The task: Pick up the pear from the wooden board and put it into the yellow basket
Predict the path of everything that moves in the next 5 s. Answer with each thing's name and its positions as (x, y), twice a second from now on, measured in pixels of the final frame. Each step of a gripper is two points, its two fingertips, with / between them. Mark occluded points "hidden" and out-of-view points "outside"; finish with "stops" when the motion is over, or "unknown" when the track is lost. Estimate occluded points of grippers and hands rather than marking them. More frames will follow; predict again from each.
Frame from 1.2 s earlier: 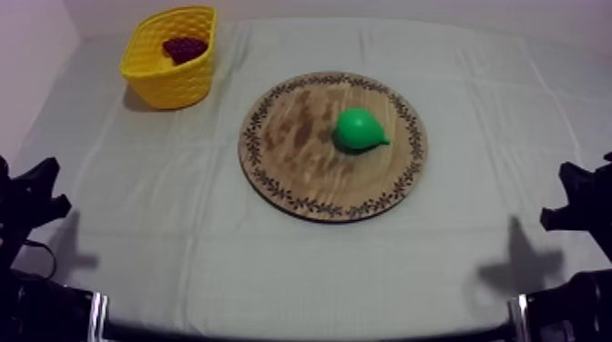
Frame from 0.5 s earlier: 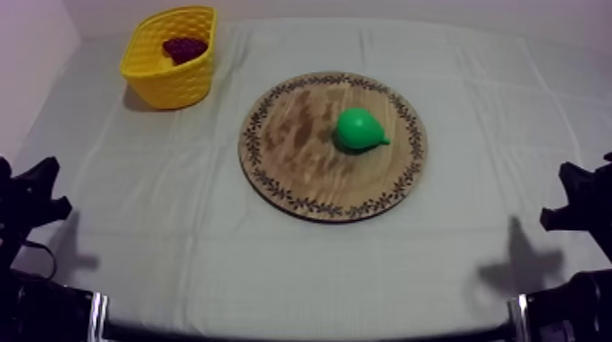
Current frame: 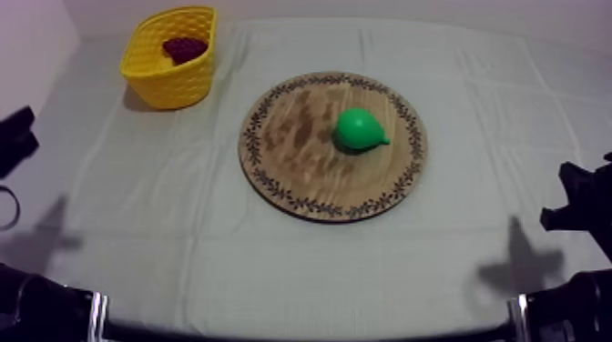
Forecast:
robot's left gripper: (33, 116)/(33, 116) (52, 6)/(52, 6) outside outside (321, 13)/(321, 13) (340, 55)/(341, 56) (310, 46)/(338, 99) (313, 73)/(334, 128) (334, 87)/(353, 139) (345, 100)/(360, 145) (349, 104)/(361, 139)

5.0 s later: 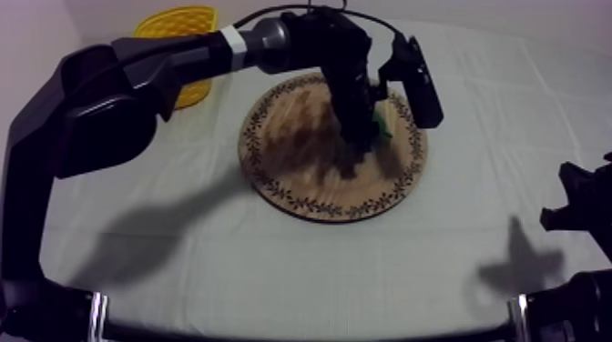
green toy pear: (364, 127) (326, 64) (208, 19) (159, 9) (164, 28) (162, 46) (154, 53) (157, 48) stops
robot's left gripper: (349, 104)/(361, 139) (310, 56)/(326, 88) (190, 19)/(214, 44) outside/(174, 7) (156, 39)/(187, 47) (159, 42)/(195, 49) (147, 34)/(193, 39) outside outside (21, 62)/(21, 62) (45, 148)/(45, 148)

